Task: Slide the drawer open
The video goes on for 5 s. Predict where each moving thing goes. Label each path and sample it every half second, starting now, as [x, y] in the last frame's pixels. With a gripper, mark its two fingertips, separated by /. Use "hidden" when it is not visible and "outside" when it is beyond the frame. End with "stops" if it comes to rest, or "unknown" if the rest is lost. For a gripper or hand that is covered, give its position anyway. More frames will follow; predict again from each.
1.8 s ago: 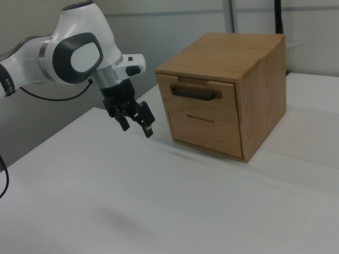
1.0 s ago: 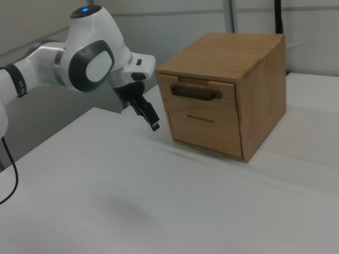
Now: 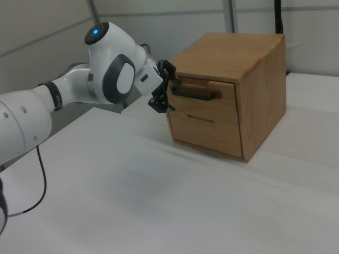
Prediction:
wooden drawer with black handle: [212, 88] [212, 88] [212, 89] [211, 90] [210, 91] [209, 92] [209, 92] [209, 92] [207, 93] [204, 96] [194, 105]
gripper: [176, 109]/[181, 85] [187, 108]/[189, 86] [192, 105]/[193, 94] [192, 101]/[193, 96] [180, 100]/[181, 95] [169, 103]/[171, 98] [181, 107]/[184, 96] [187, 113]/[192, 95] [191, 109]/[191, 106] [189, 109]/[190, 107] [177, 120]/[177, 119]

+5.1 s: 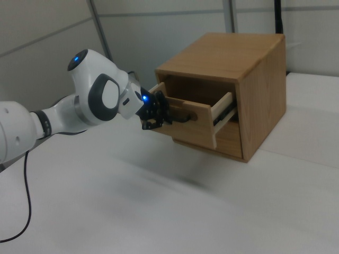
wooden drawer with black handle: [192, 106] [183, 114] [180, 116] stops
gripper: [173, 123]/[173, 121] [159, 133]/[160, 131] [154, 137]/[155, 135] [146, 138]/[150, 125] [142, 138]/[144, 113] [136, 137]/[126, 122] [137, 150]/[116, 144] [133, 147]/[111, 141] [131, 147]/[110, 141] stops

